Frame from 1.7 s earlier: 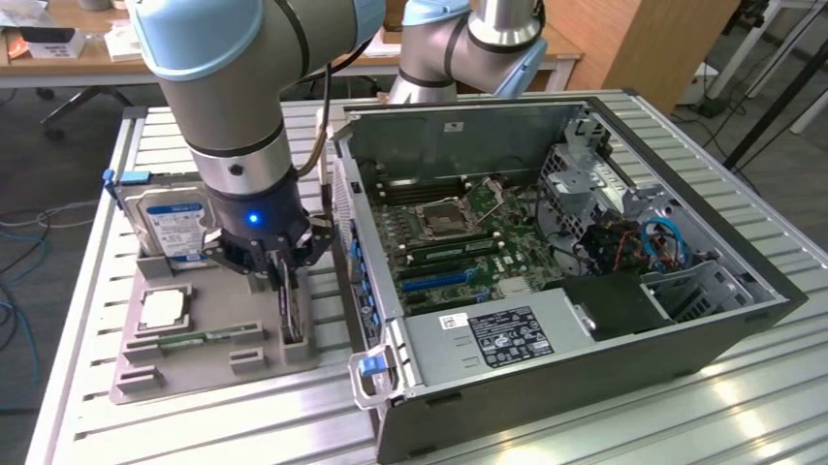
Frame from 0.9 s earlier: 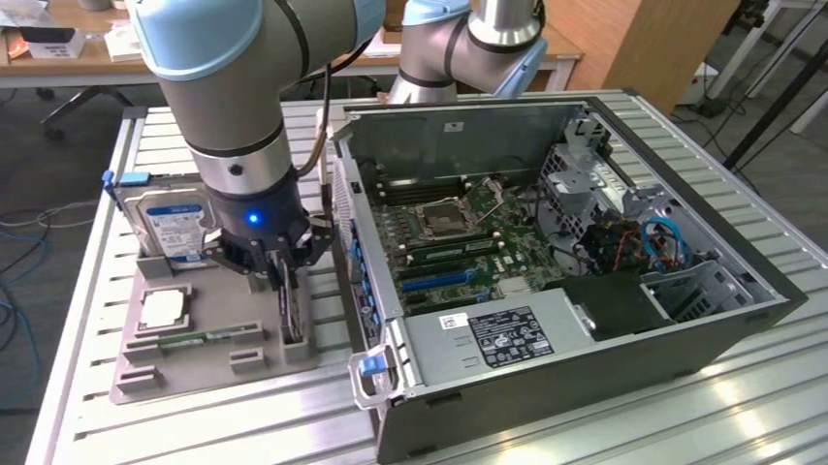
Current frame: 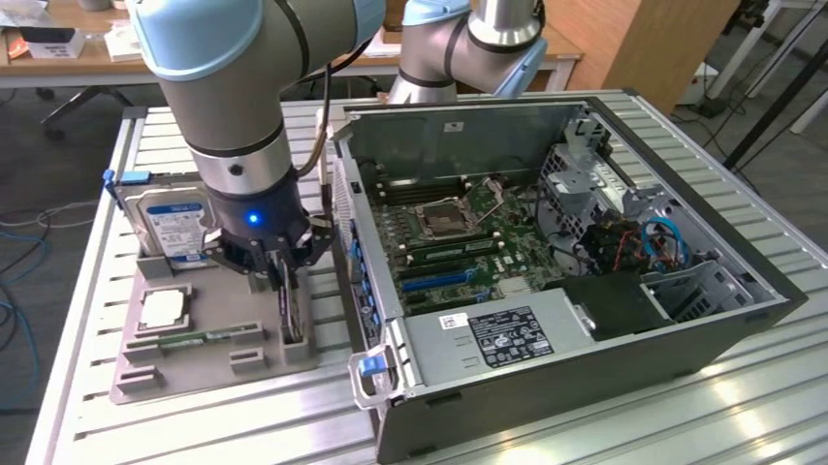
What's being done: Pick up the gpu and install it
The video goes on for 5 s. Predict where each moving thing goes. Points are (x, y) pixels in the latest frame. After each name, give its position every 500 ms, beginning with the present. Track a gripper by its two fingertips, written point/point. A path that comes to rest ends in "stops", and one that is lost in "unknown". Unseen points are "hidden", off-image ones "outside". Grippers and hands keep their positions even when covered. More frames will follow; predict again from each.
graphics card: (287, 291) (287, 291) (287, 290) (287, 290) (286, 286) (285, 281) (283, 276) (282, 271) (281, 266) (280, 261) (278, 257)
gripper: (295, 285)/(280, 287) (295, 285)/(280, 287) (295, 285)/(280, 287) (295, 284)/(280, 286) (294, 282)/(280, 284) (294, 279)/(279, 281) (293, 274)/(278, 276) (292, 267)/(277, 269) (291, 259)/(275, 261) (289, 251)/(274, 253) (289, 249)/(273, 251)

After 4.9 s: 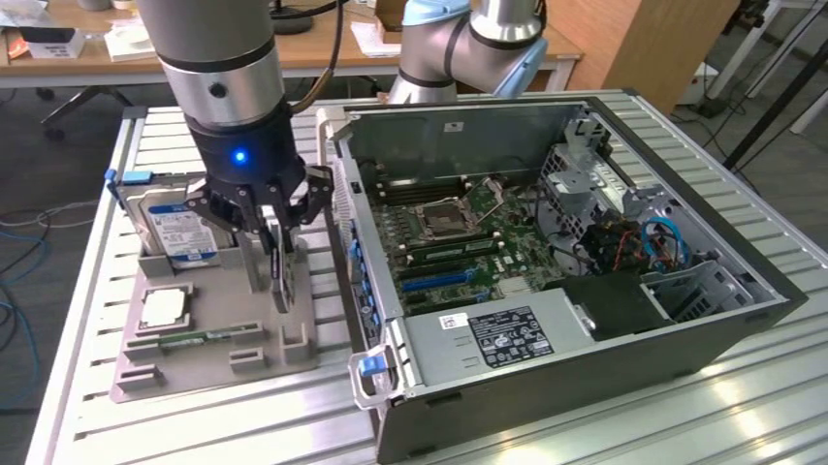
graphics card: (278, 257) (278, 257) (278, 257) (277, 253) (276, 245) (274, 230) (271, 216) (268, 200) (265, 181) (264, 172) (264, 169)
gripper: (289, 249)/(273, 251) (289, 249)/(273, 251) (289, 249)/(274, 251) (289, 247)/(273, 249) (287, 238)/(271, 240) (285, 224)/(269, 226) (284, 209)/(267, 211) (282, 192)/(264, 194) (279, 173)/(261, 175) (277, 162)/(258, 163) (278, 162)/(259, 163)

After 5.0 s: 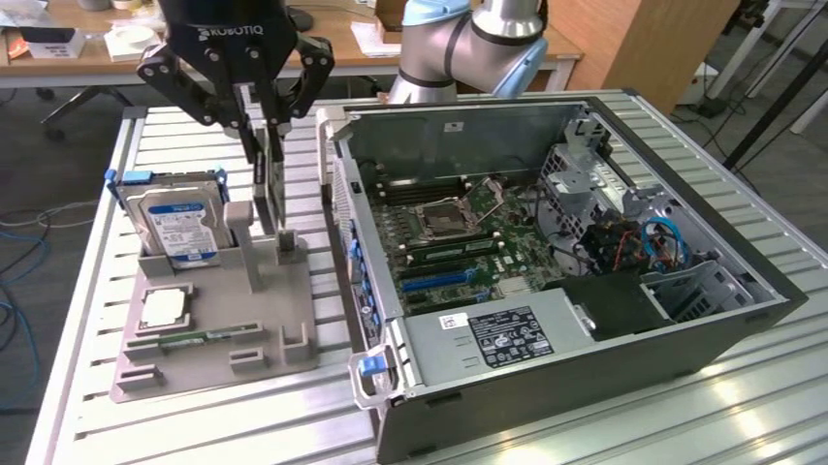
graphics card: (264, 169) (280, 168) (299, 167) (320, 165) (345, 161) (367, 159) (390, 157) (417, 156) (441, 153) (462, 151) (483, 149)
gripper: (278, 162)/(259, 163) (288, 161)/(270, 162) (307, 159)/(289, 161) (328, 157)/(310, 158) (349, 155)/(332, 156) (372, 153)/(355, 154) (395, 151)/(378, 152) (417, 149)/(401, 150) (438, 147)/(422, 148) (459, 145)/(444, 146) (479, 143)/(464, 144)

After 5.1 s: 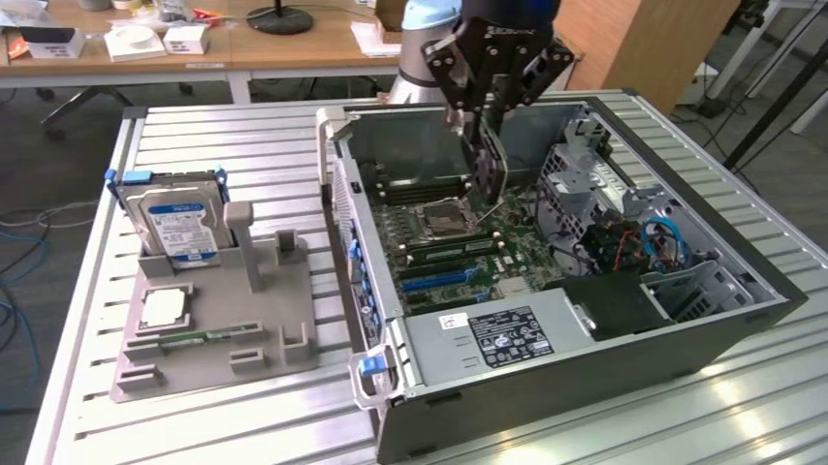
graphics card: (486, 149) (499, 147) (503, 147) stops
gripper: (483, 142)/(468, 143) (502, 140)/(487, 142) (503, 140)/(489, 141) (503, 140)/(489, 141) (503, 140)/(489, 141) (508, 139)/(494, 140) stops

